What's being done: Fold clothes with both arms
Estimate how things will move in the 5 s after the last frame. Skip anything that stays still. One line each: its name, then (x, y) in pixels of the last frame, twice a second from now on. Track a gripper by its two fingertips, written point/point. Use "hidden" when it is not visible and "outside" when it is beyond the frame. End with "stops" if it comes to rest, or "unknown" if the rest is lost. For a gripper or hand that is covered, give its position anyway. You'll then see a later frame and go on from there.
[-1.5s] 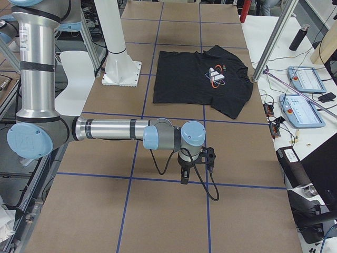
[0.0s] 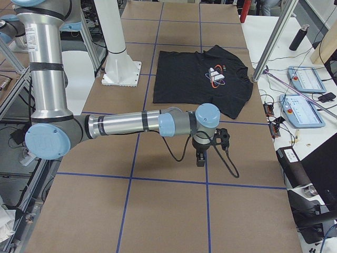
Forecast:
robot's left gripper: outside outside/(208, 3) (216, 2)/(213, 6) (219, 9)/(216, 13) (220, 14)/(219, 17) stops
robot's right gripper: (202, 141)/(204, 158) (216, 131)/(222, 146) (225, 117)/(230, 130) (228, 106)/(234, 118) (230, 106)/(236, 116) (230, 106)/(238, 117) (233, 108)/(240, 119) (232, 111)/(239, 120) (232, 112)/(238, 121) (232, 114)/(237, 120) (232, 116)/(236, 122)

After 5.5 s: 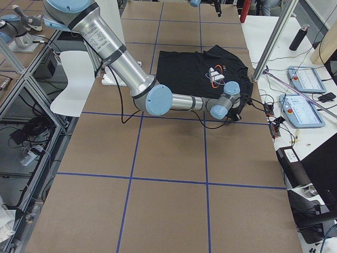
robot's left gripper: (220, 14)/(219, 17) (220, 14)/(219, 17) (220, 14)/(219, 17) (220, 14)/(219, 17) (220, 14)/(219, 17) (220, 14)/(219, 17) (220, 18)/(219, 21) (222, 30)/(222, 33) (220, 40)/(220, 44) (219, 42)/(218, 46) (218, 42)/(218, 46)
robot's right gripper: (234, 118)/(235, 120) (237, 115)/(237, 115) (238, 99)/(239, 99) (230, 83)/(230, 83) (230, 81)/(230, 81) (230, 76)/(232, 78) (234, 63)/(237, 73) (238, 60)/(240, 70) stops

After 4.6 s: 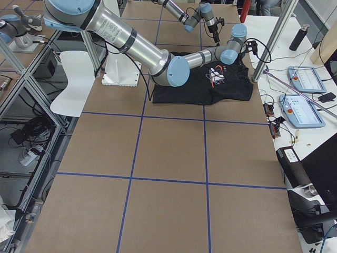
robot's left gripper: (218, 42)/(218, 46) (218, 43)/(218, 46) (218, 44)/(217, 47) (217, 45)/(217, 47) (217, 45)/(217, 47) (217, 46)/(217, 47) (217, 46)/(217, 47) (217, 46)/(217, 46) (220, 44)/(220, 44) (224, 53)/(224, 53) (227, 58)/(227, 58)

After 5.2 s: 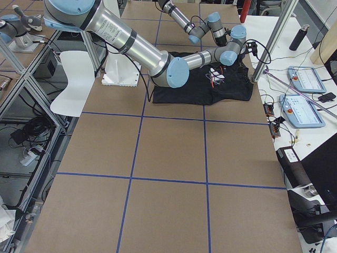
robot's left gripper: (227, 60)/(227, 60) (226, 62)/(226, 62) (226, 60)/(229, 61) (223, 56)/(227, 57) (206, 45)/(209, 45) (193, 36)/(196, 37) (188, 34)/(191, 35) stops
robot's right gripper: (237, 61)/(240, 72) (237, 63)/(239, 74) (237, 64)/(239, 75) (233, 64)/(235, 76) (220, 72)/(219, 83) (207, 82)/(205, 94) (184, 89)/(182, 101) (164, 92)/(162, 103) (156, 94)/(154, 105) (155, 95)/(153, 104) (155, 97)/(153, 104)

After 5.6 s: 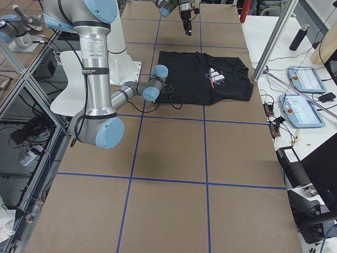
robot's left gripper: (187, 35)/(190, 36) (187, 36)/(189, 36) (180, 39)/(182, 40) (169, 44)/(170, 46) (162, 47)/(164, 50) (160, 49)/(161, 53) (159, 50)/(160, 54) (160, 53)/(160, 55) (160, 53)/(160, 55) (160, 53)/(160, 53) (160, 50)/(160, 50)
robot's right gripper: (153, 101)/(153, 102) (156, 98)/(156, 99) (157, 94)/(157, 94) (157, 91)/(157, 91) stops

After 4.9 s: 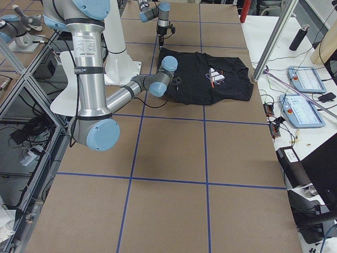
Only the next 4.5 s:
black printed t-shirt: (202, 77) (190, 77) (179, 77) (177, 77) (179, 78) (186, 78) (191, 78) (192, 77) stops
robot's left gripper: (160, 51)/(160, 51) (155, 42)/(155, 42) (146, 34)/(146, 34) (142, 33)/(142, 33) (145, 32)/(145, 32) (158, 29)/(158, 29) (171, 32)/(171, 32) (181, 31)/(181, 31) (188, 36)/(188, 36) (193, 41)/(193, 41)
robot's right gripper: (158, 89)/(158, 89) (150, 84)/(150, 85) (136, 85)/(136, 86) (132, 91)/(132, 92) (143, 90)/(143, 91) (160, 87)/(160, 87) (177, 85)/(177, 85) (190, 84)/(190, 85) (202, 85)/(202, 85) (208, 90)/(208, 91)

